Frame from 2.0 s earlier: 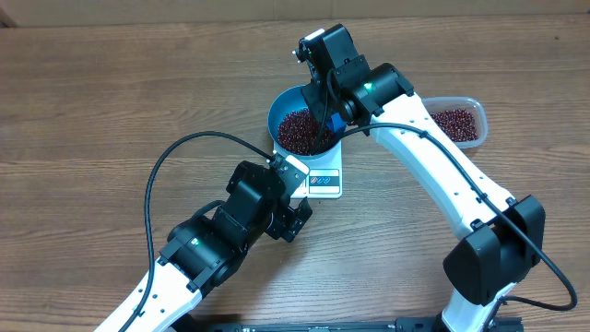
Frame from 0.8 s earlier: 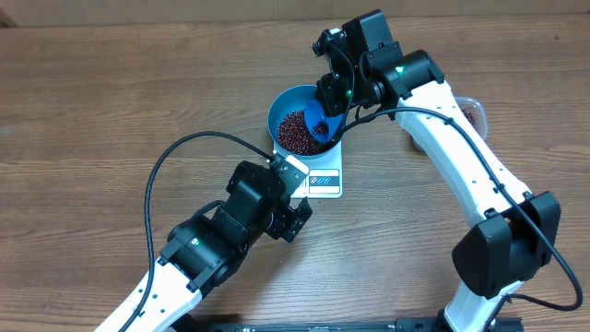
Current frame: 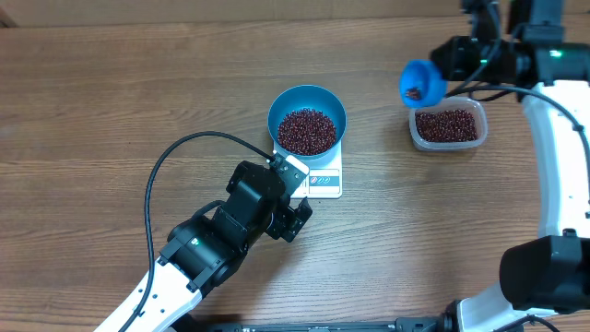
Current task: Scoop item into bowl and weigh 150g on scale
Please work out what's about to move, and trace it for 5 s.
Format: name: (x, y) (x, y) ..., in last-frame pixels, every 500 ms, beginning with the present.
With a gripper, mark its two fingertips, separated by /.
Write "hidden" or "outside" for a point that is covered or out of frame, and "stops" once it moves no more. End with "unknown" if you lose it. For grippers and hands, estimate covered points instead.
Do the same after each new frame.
blue plastic scoop: (429, 81) (468, 90) (489, 100) (478, 102) (462, 103) (447, 116) (444, 127) (445, 132) stops
robot's right gripper: (437, 57)/(437, 57) (488, 71)/(488, 71) (491, 74)/(491, 74) (502, 70)/(502, 70) (476, 75)/(476, 75) (463, 93)/(463, 93) (453, 98)/(461, 110) (442, 109)/(471, 144) (440, 112)/(470, 147) (457, 123)/(494, 154) (455, 141)/(492, 171)

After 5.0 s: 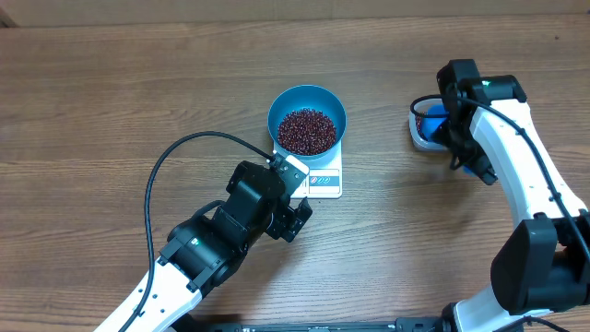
robot's left gripper: (262, 171)/(303, 201) (262, 171)/(303, 201) (262, 171)/(303, 201) (262, 171)/(303, 201) (262, 171)/(303, 201) (262, 171)/(303, 201) (258, 177)/(299, 207) (216, 162)/(266, 182) (145, 170)/(205, 177) (152, 181)/(206, 185) (161, 194)/(210, 195)
robot's right gripper: (455, 143)/(492, 173) (451, 125)/(491, 155) (448, 120)/(506, 126) stops

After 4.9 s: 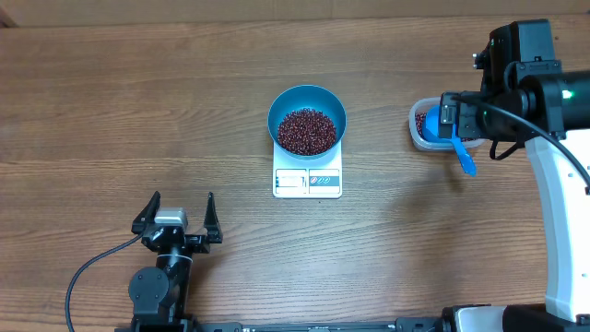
robot's right gripper: (445, 121)/(504, 123) (446, 121)/(504, 123) (446, 121)/(504, 124) (446, 121)/(504, 124) (443, 86)/(501, 89) (431, 63)/(488, 60) (421, 134)/(474, 122) (411, 178)/(459, 168) (413, 188)/(460, 181) stops

